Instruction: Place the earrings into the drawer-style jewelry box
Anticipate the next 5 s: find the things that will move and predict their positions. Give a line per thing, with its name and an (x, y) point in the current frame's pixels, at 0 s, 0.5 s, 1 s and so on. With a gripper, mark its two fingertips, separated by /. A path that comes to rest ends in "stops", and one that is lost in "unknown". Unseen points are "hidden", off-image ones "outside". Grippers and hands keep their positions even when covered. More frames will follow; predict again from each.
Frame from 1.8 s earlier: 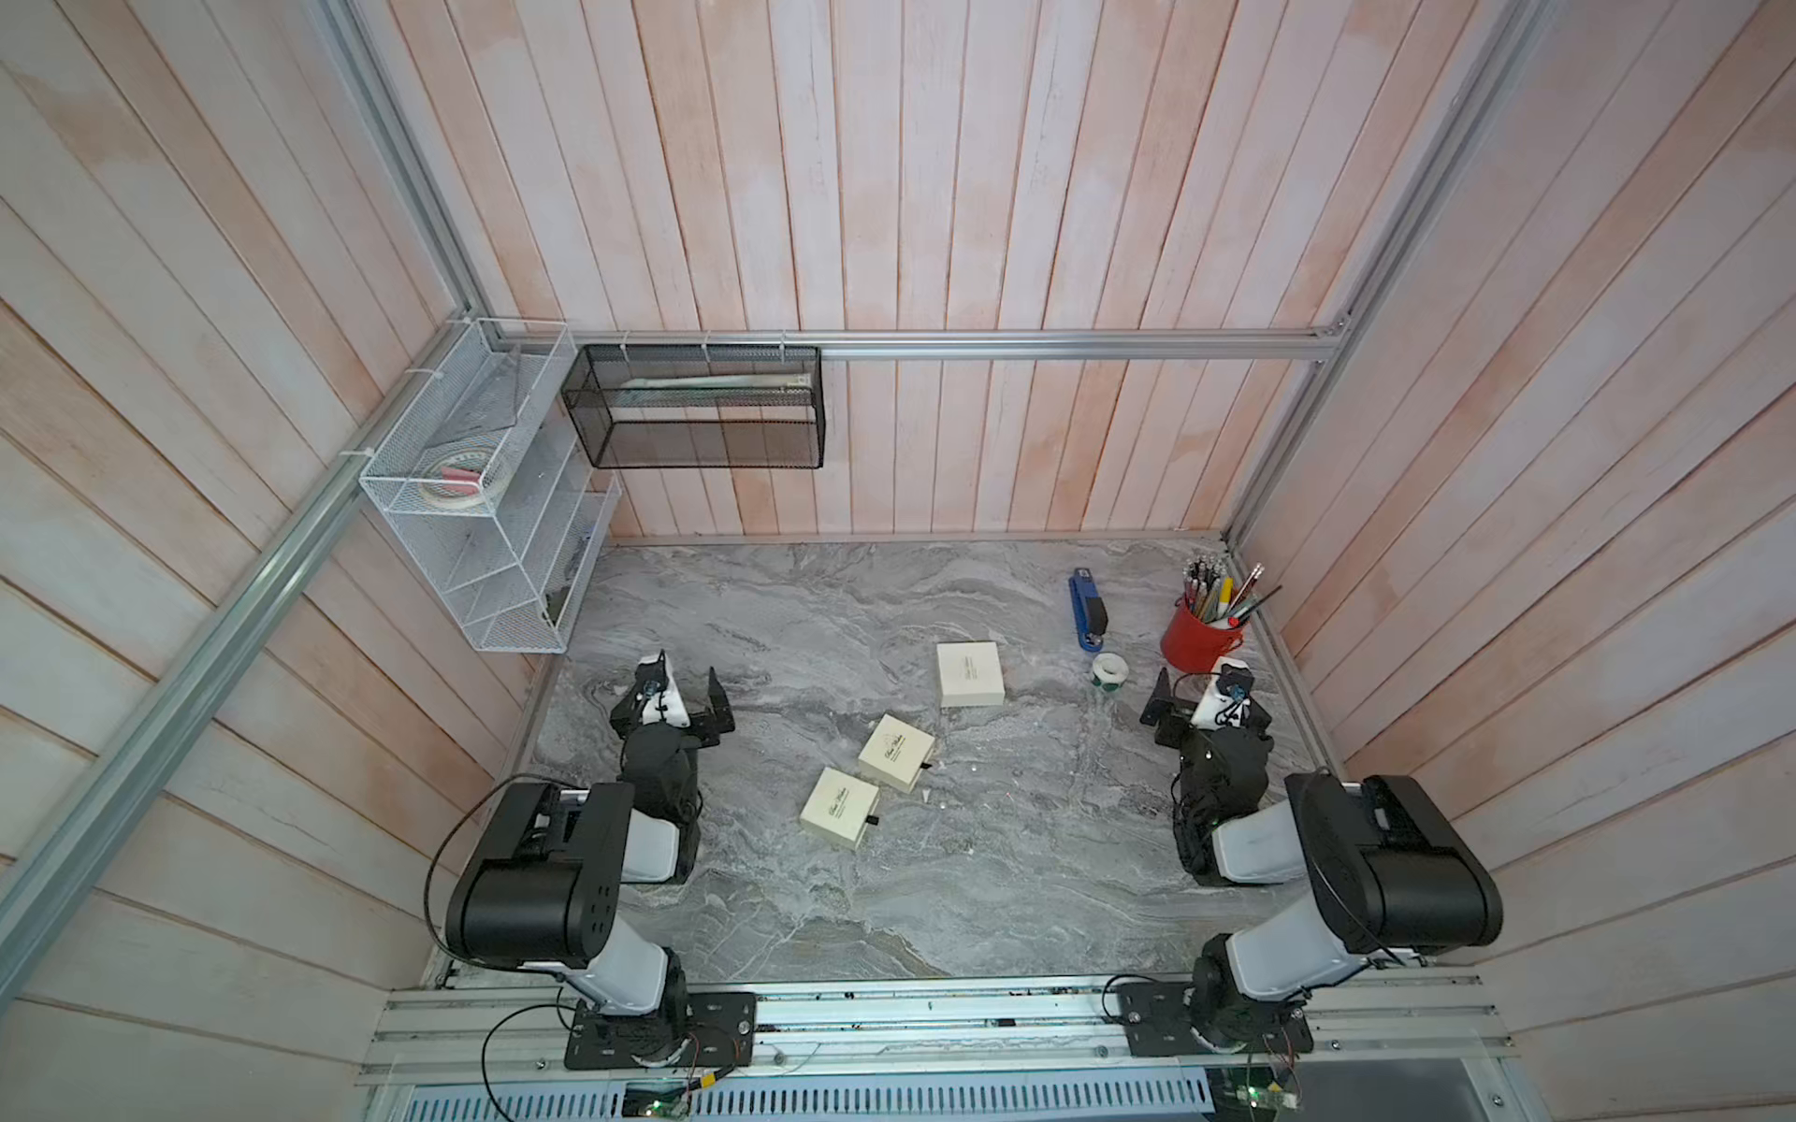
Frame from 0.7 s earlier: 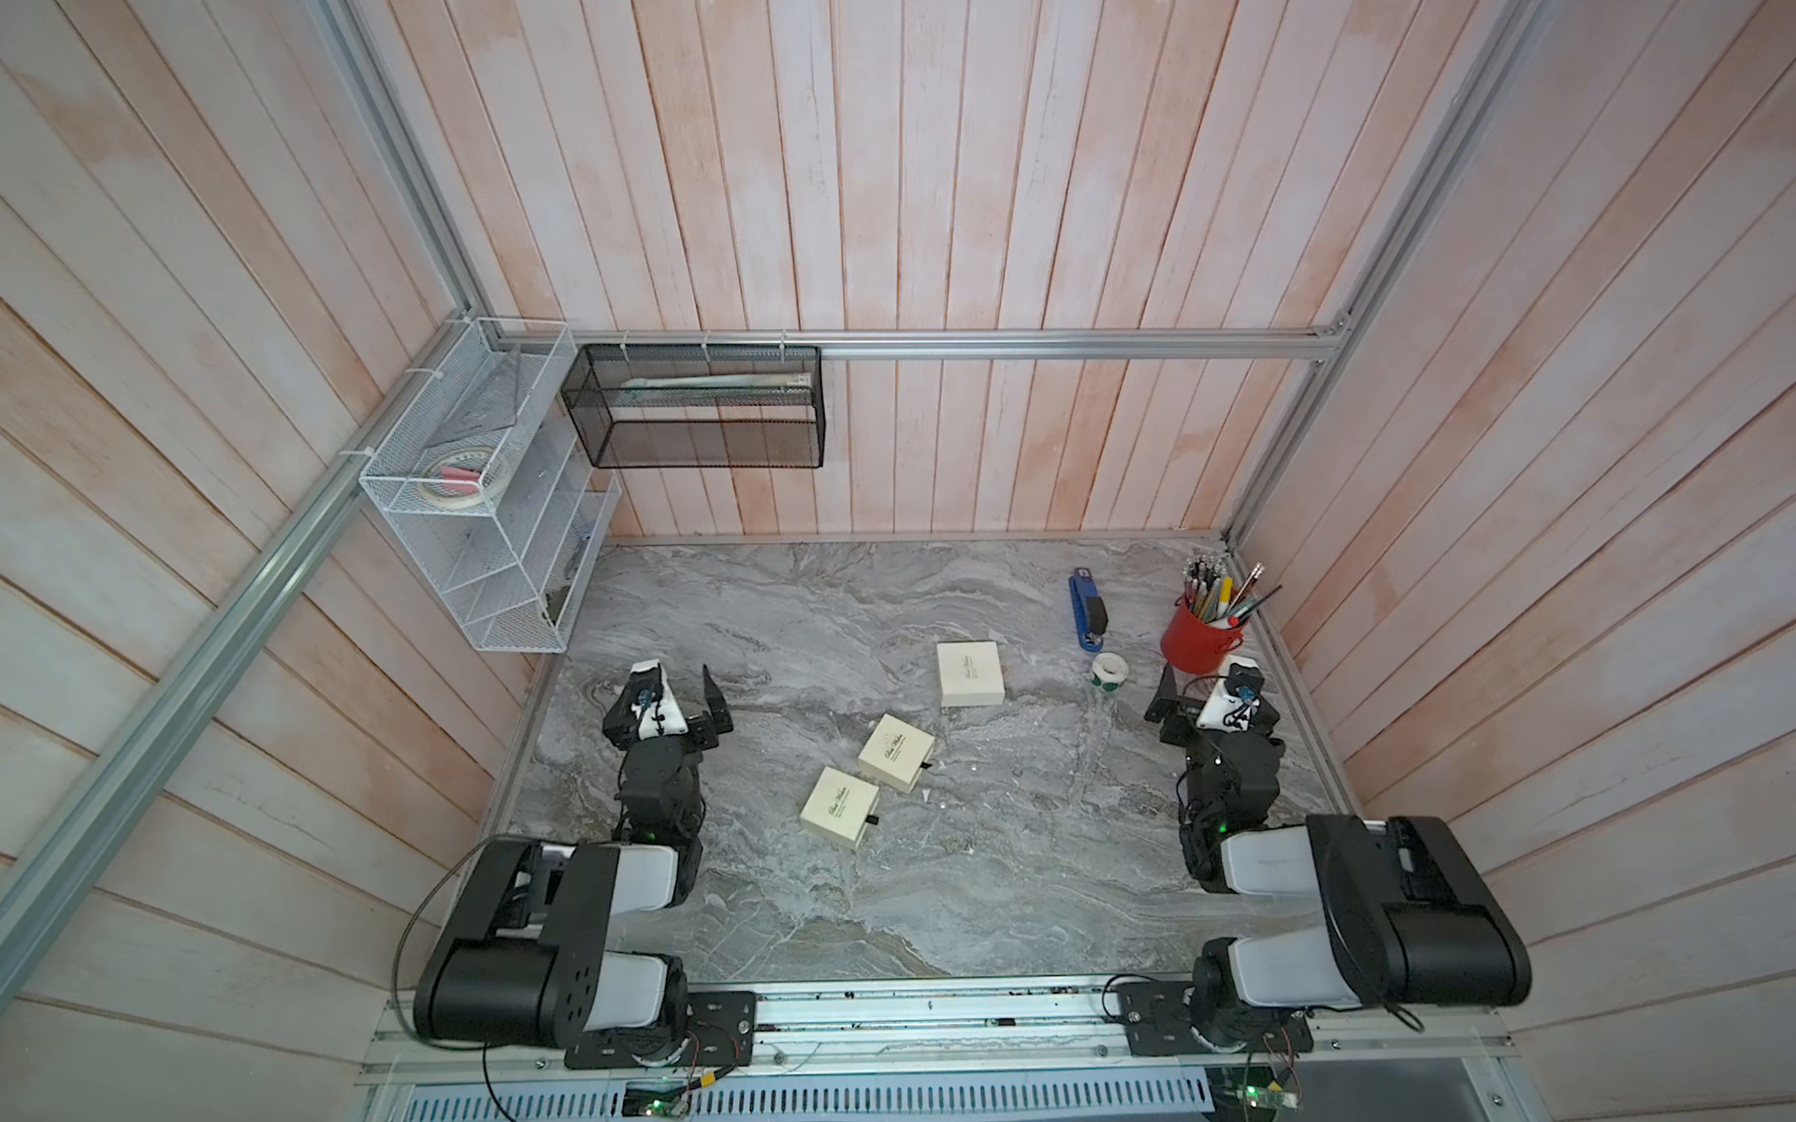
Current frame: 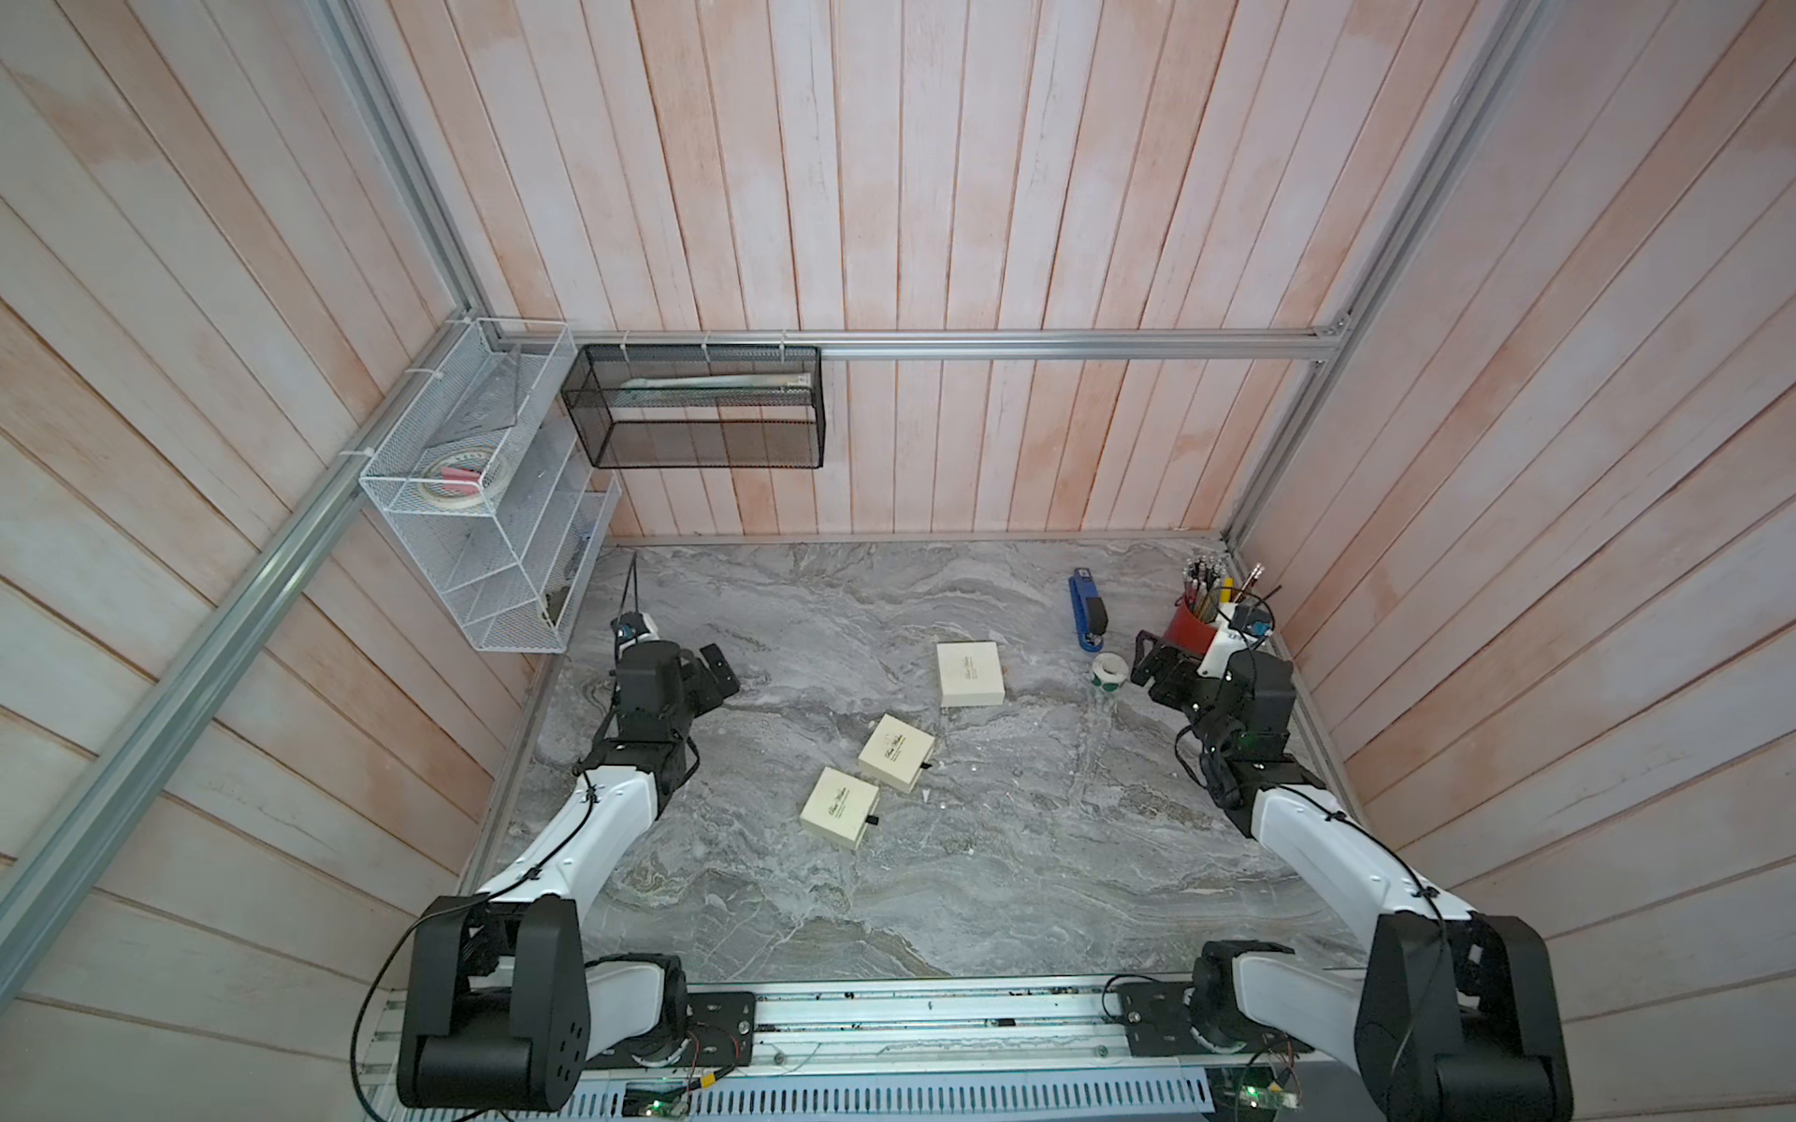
robot's left gripper: (659, 682)/(720, 653) (780, 711)/(842, 701) (784, 737)/(845, 728) (798, 765)/(855, 757) (801, 790)/(840, 784) stops
robot's right gripper: (1141, 636)/(1195, 656) (954, 736)/(993, 722) (902, 816)/(919, 806) (883, 841)/(900, 828) (874, 836)/(891, 823) (868, 836)/(883, 824) (867, 829)/(877, 821) (855, 823)/(857, 821) (858, 825)/(858, 825) (880, 834)/(880, 834) (896, 849)/(896, 849)

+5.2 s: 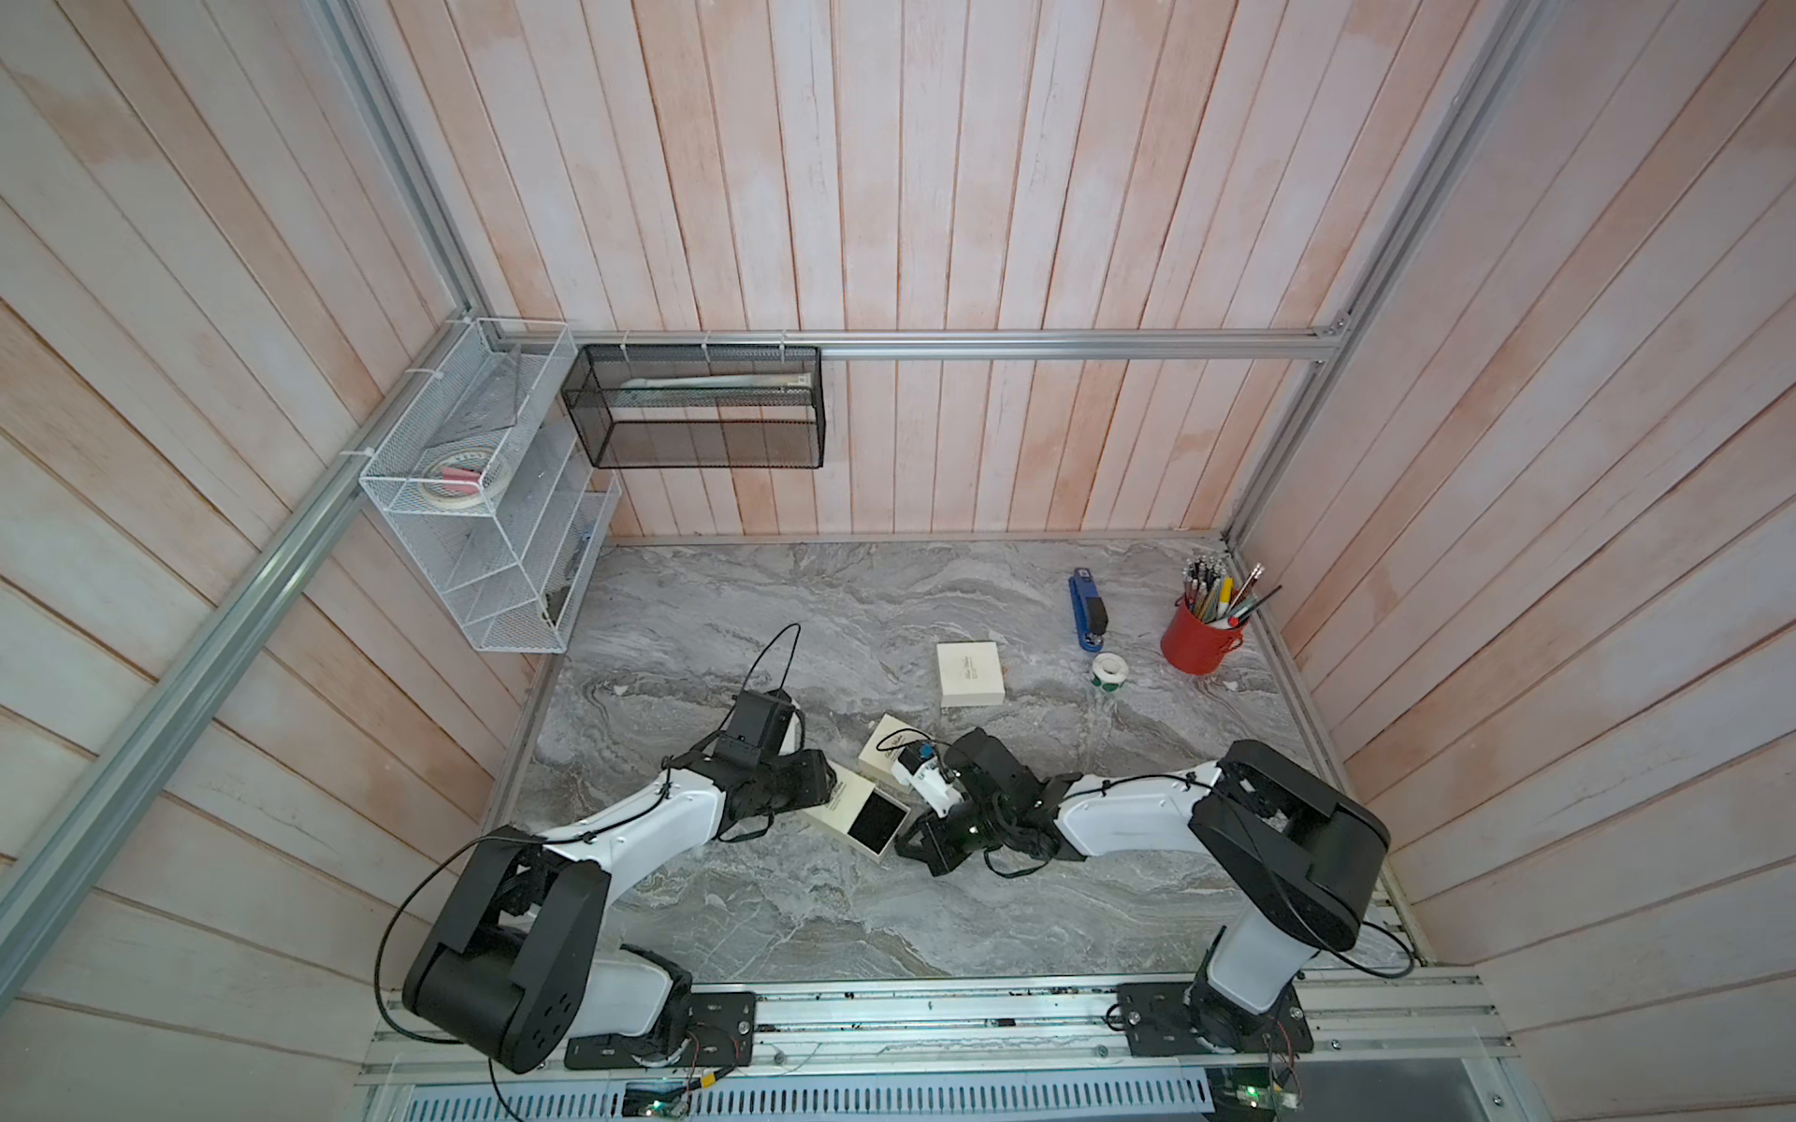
robot's left gripper: (801, 788)/(832, 781) (801, 788)/(832, 781) (773, 788)/(828, 776) (760, 727)/(824, 714) (828, 732)/(895, 733) (788, 732)/(853, 719) (771, 747)/(830, 729) (779, 748)/(836, 731) stops
robot's right gripper: (898, 851)/(898, 851) (904, 854)/(904, 854) (904, 862)/(911, 857) (954, 805)/(965, 799) (961, 801)/(975, 795) (928, 804)/(951, 797) (930, 809)/(955, 802) (941, 803)/(963, 797) stops

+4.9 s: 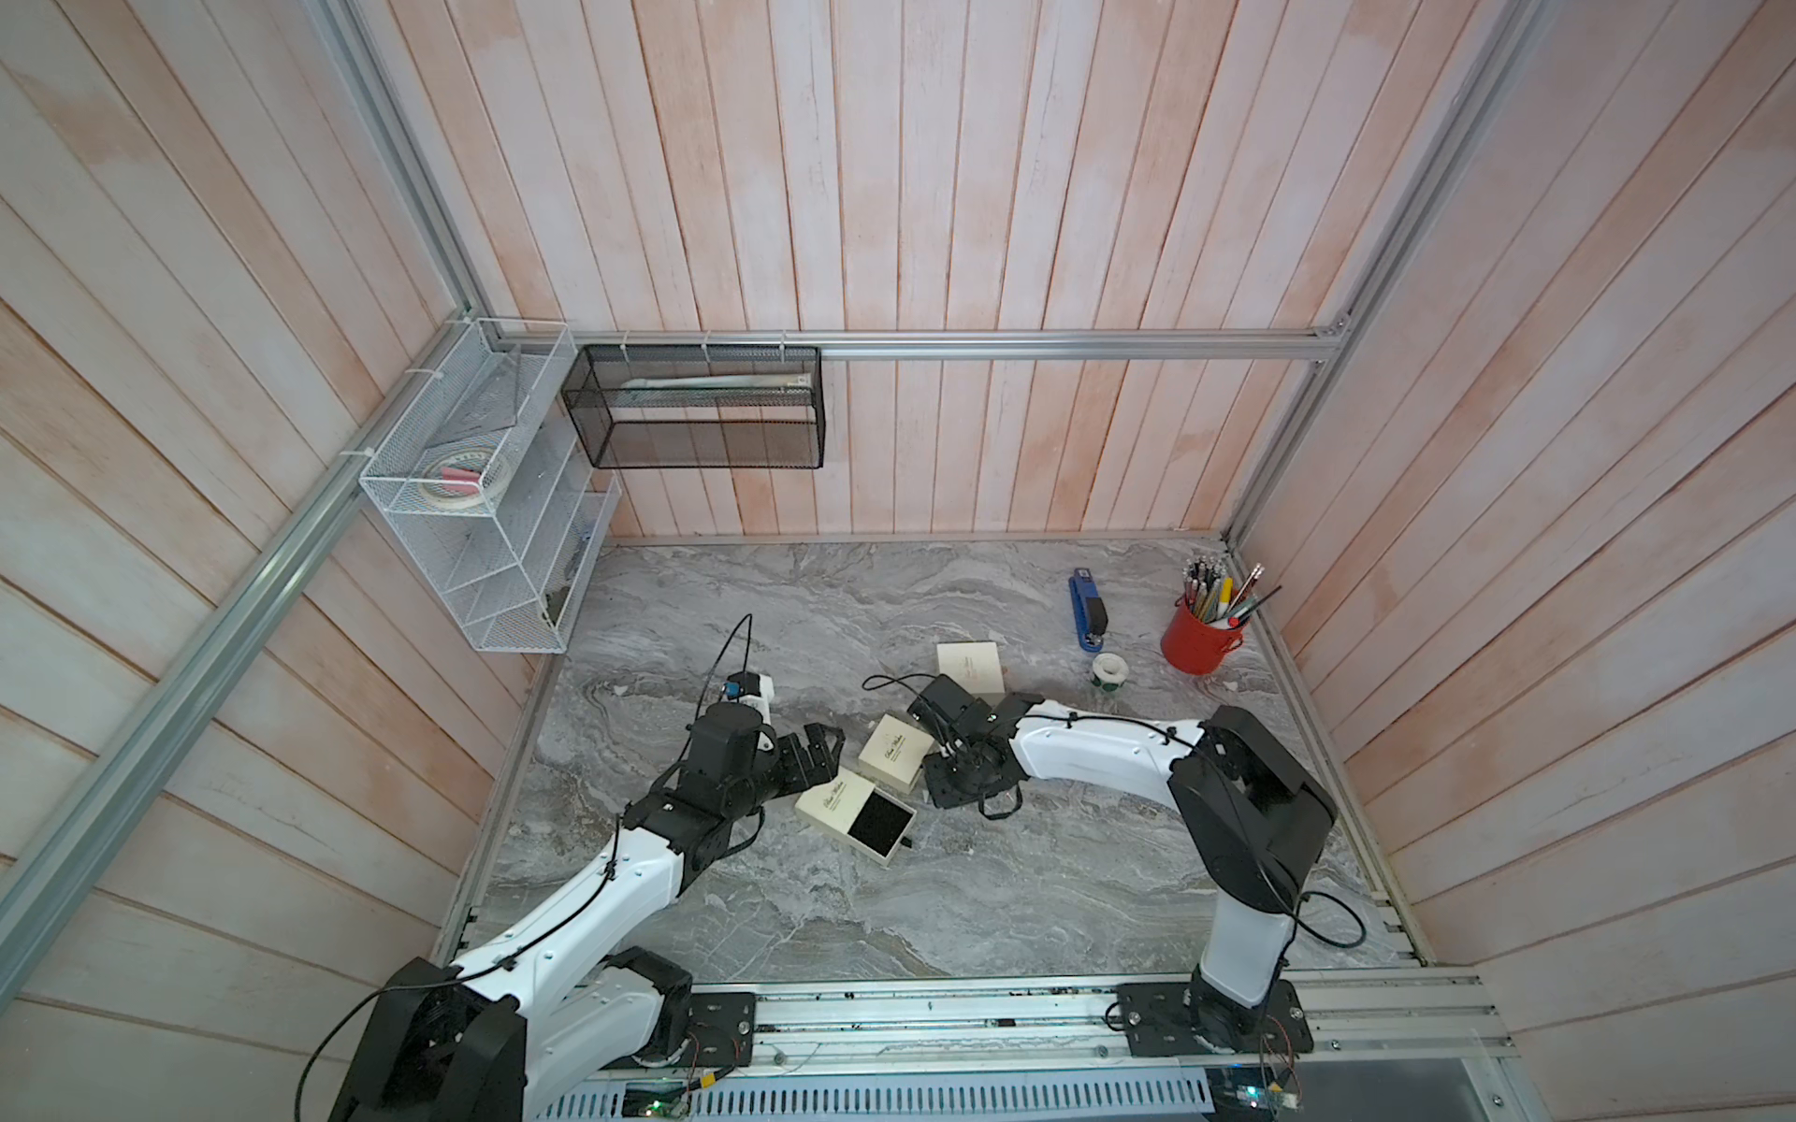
robot's left gripper: (785, 751)/(842, 736) (792, 768)/(846, 757) (807, 780)/(862, 772) (826, 778)/(880, 773) (817, 802)/(870, 794) stops
robot's right gripper: (942, 791)/(959, 787) (935, 800)/(955, 791) (960, 751)/(981, 746) (965, 774)/(978, 767) (951, 808)/(965, 789) (954, 817)/(966, 797) (951, 815)/(962, 797) (951, 808)/(959, 795) stops

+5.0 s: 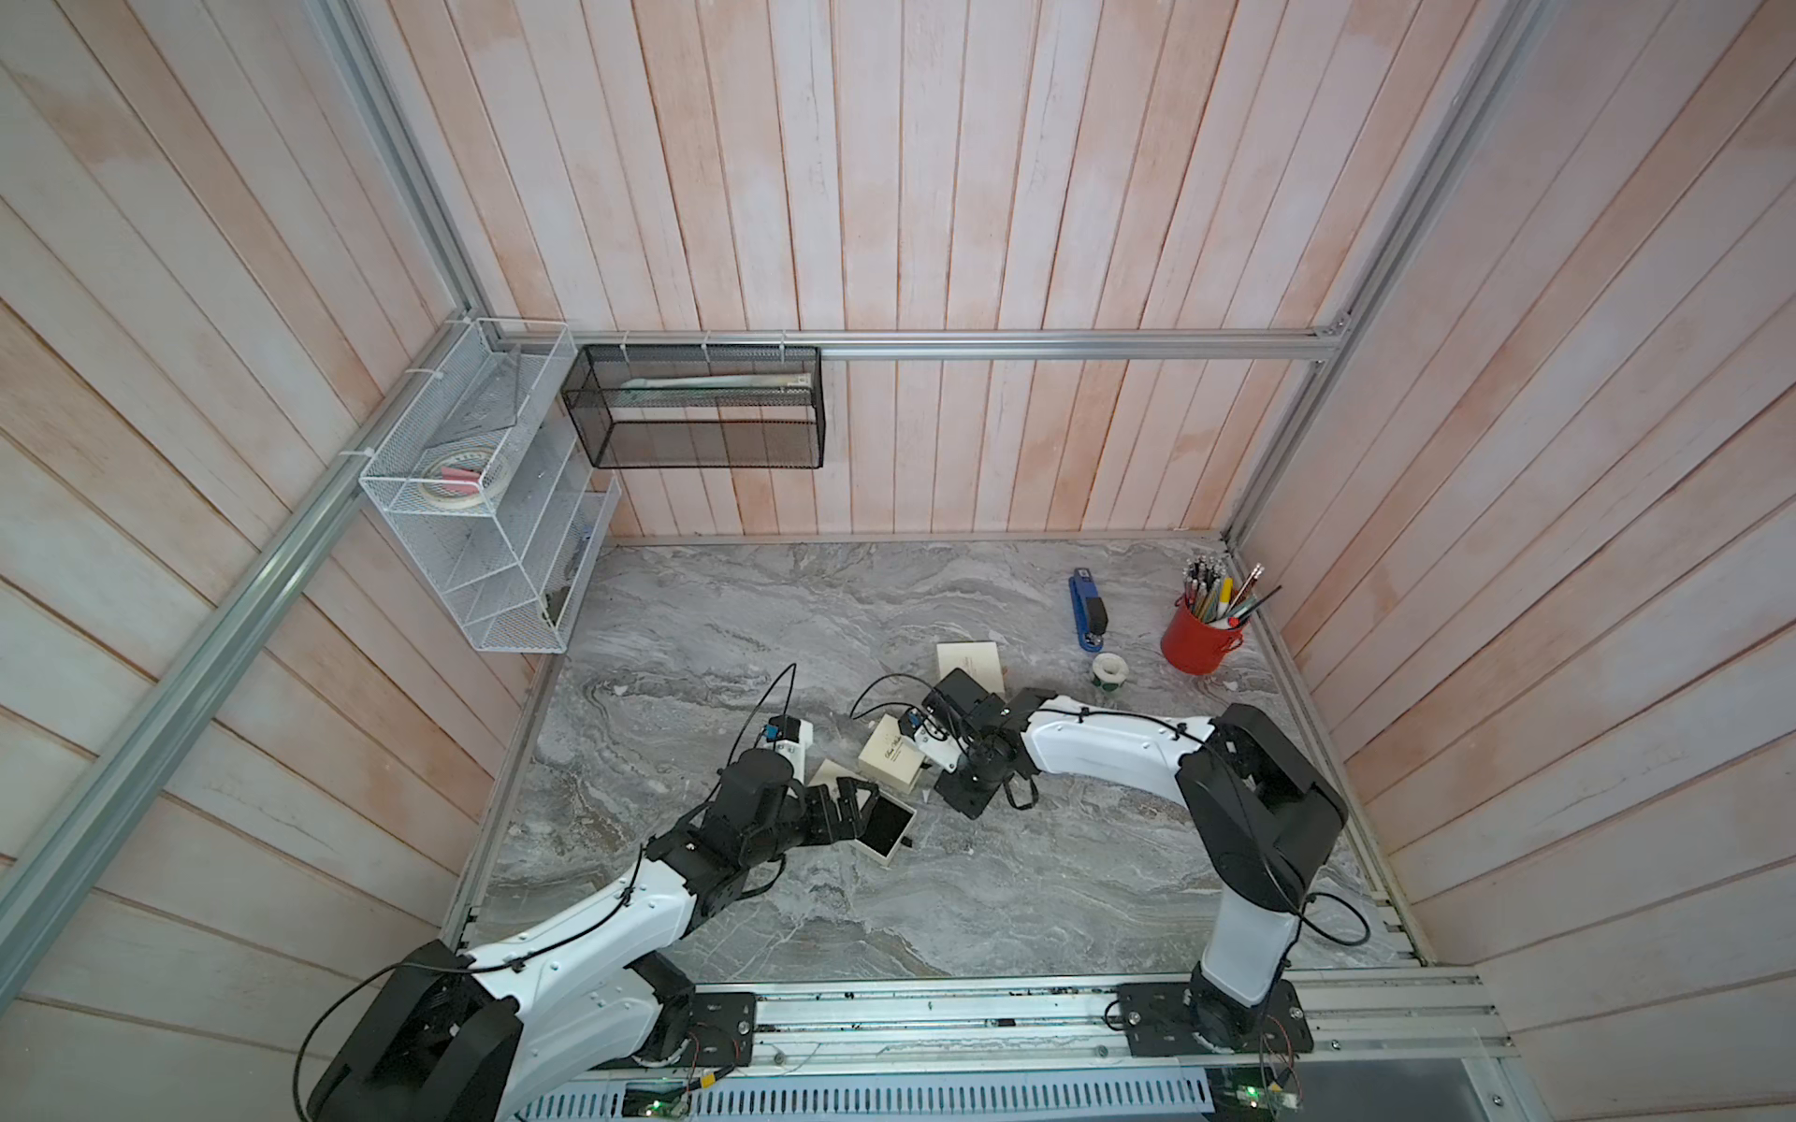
small silver earring: hidden hidden (890, 756) (872, 784) (871, 795) (870, 802) (870, 802) (877, 807) stops
robot's left gripper: (820, 796)/(875, 790) (797, 754)/(851, 742) (805, 768)/(857, 754) (813, 793)/(862, 777) (826, 802)/(855, 792) (826, 796)/(850, 788) (836, 791)/(857, 784) (855, 795)/(871, 790) stops
robot's right gripper: (954, 795)/(958, 789) (910, 740)/(916, 734) (899, 752)/(905, 746) (876, 794)/(880, 787) (872, 808)/(876, 801) (877, 809)/(882, 803) (879, 813)/(883, 807) (888, 824)/(892, 818) stops

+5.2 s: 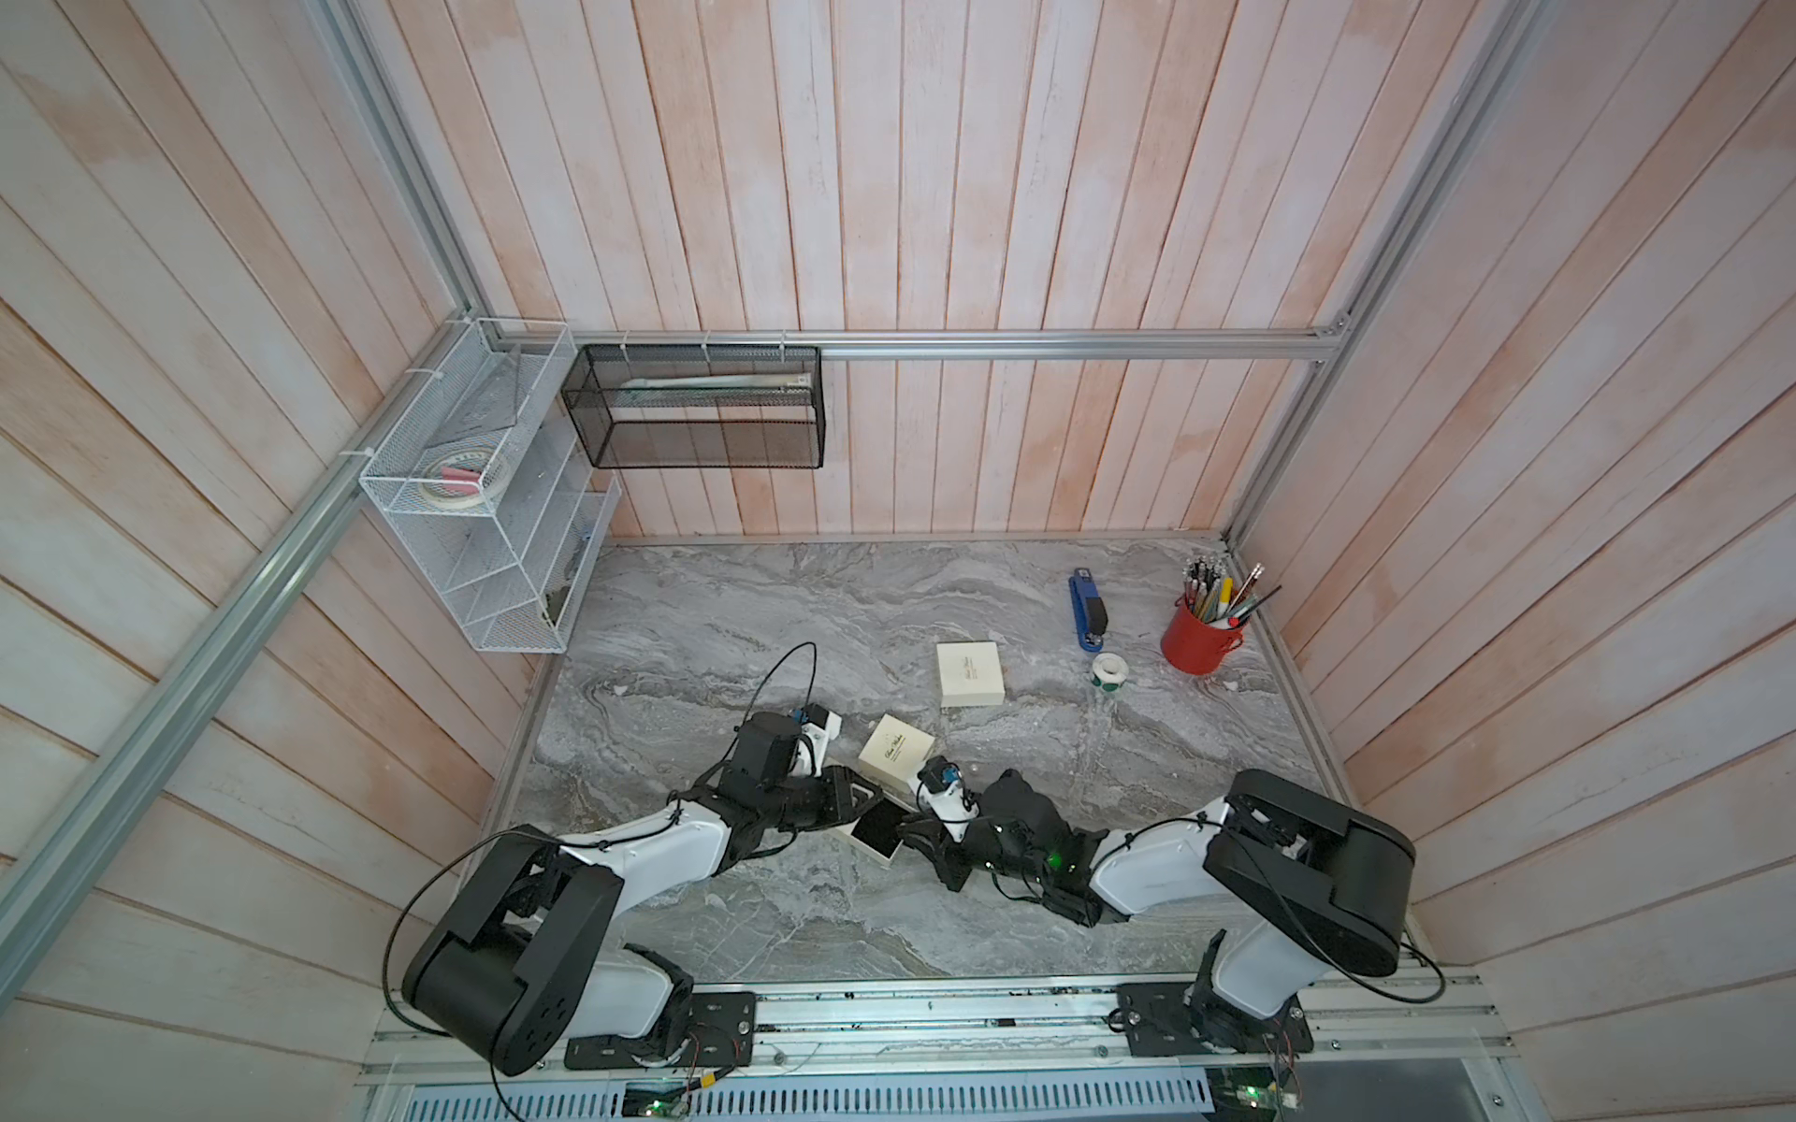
robot's right gripper: (899, 830)/(903, 824) (902, 831)/(906, 825) (902, 831)/(907, 825) (895, 805)/(899, 799) (878, 806)/(882, 800) stops

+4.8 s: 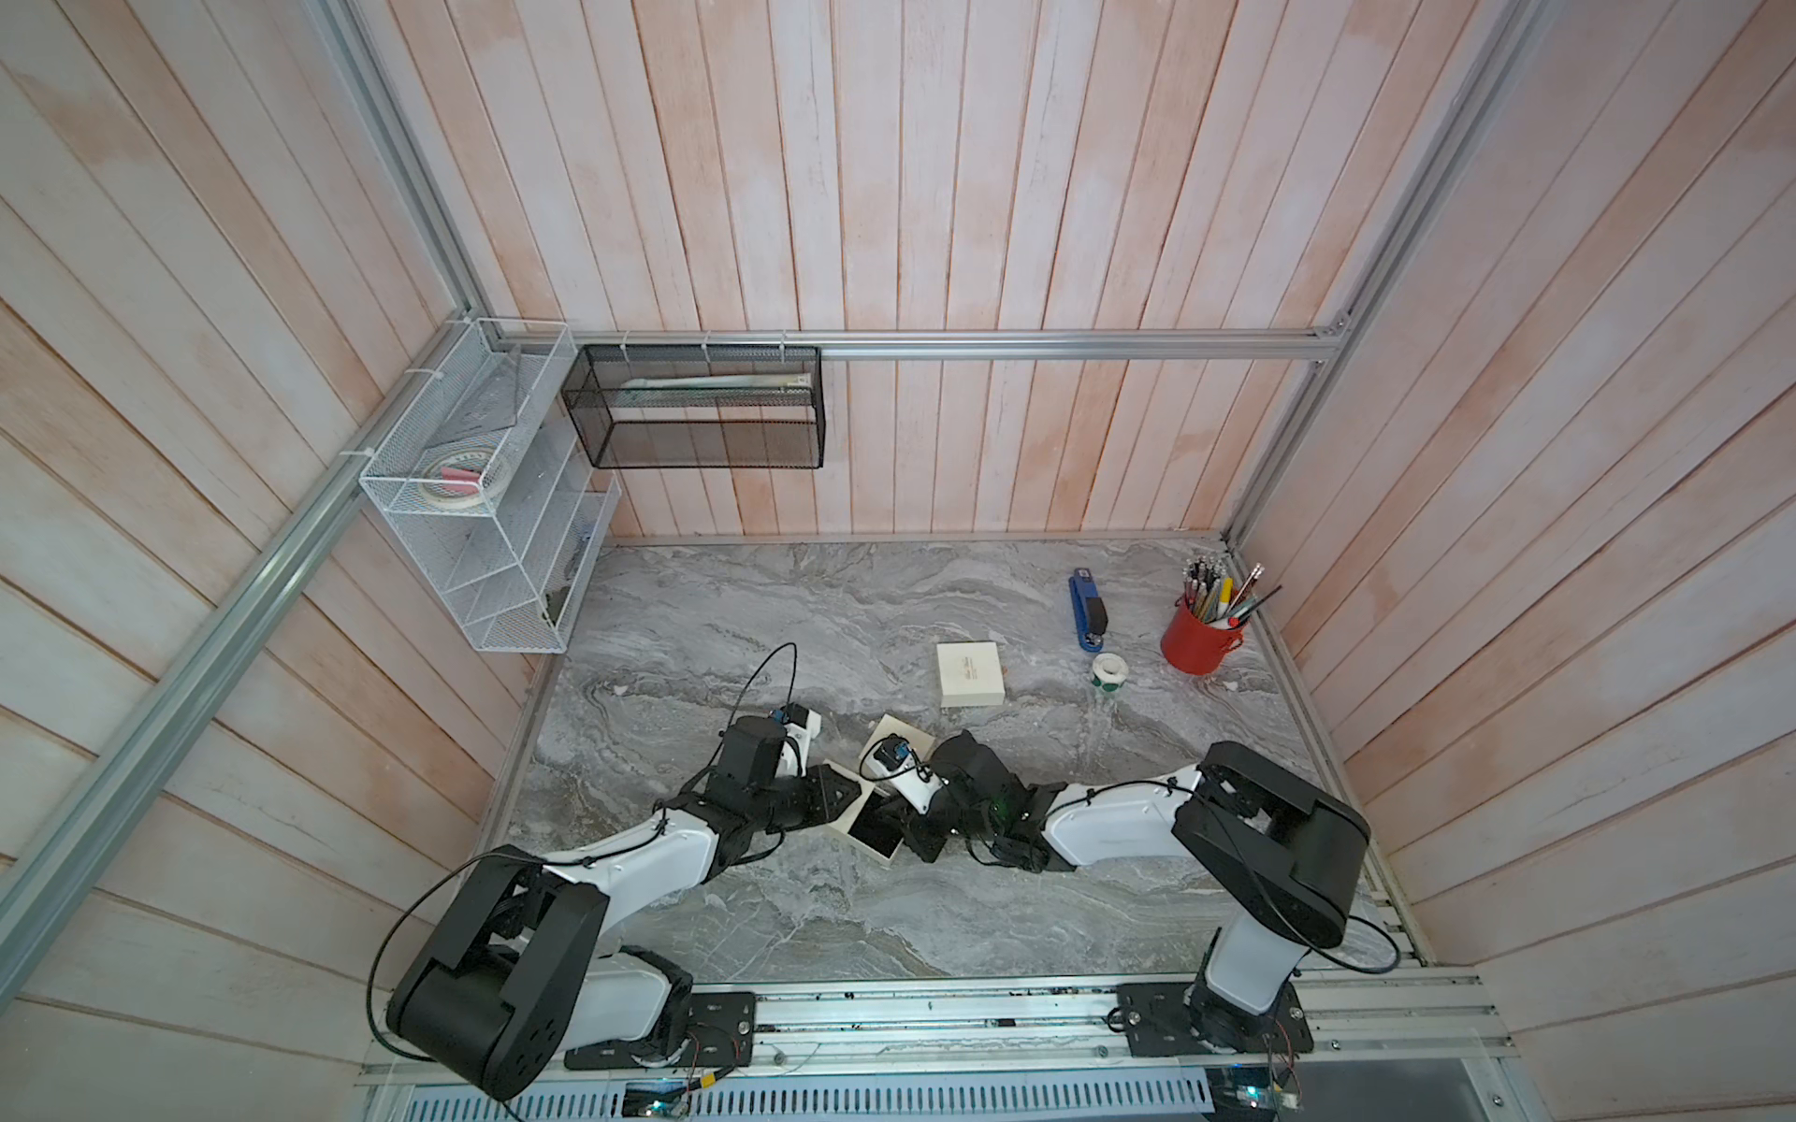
robot's left gripper: (852, 793)/(859, 791) (852, 793)/(859, 791) (852, 793)/(859, 791) (852, 792)/(859, 791) (852, 792)/(860, 790) (852, 788)/(863, 785) (888, 750)/(907, 751) (910, 760)/(929, 761) stops
robot's right gripper: (879, 814)/(883, 808) (883, 814)/(887, 808) (879, 814)/(883, 808) (876, 818)/(885, 806) (879, 811)/(890, 795) (905, 784)/(918, 772) (991, 733)/(1002, 730) (971, 753)/(981, 750) (956, 758)/(966, 756) (959, 766)/(971, 763) (962, 772)/(975, 769)

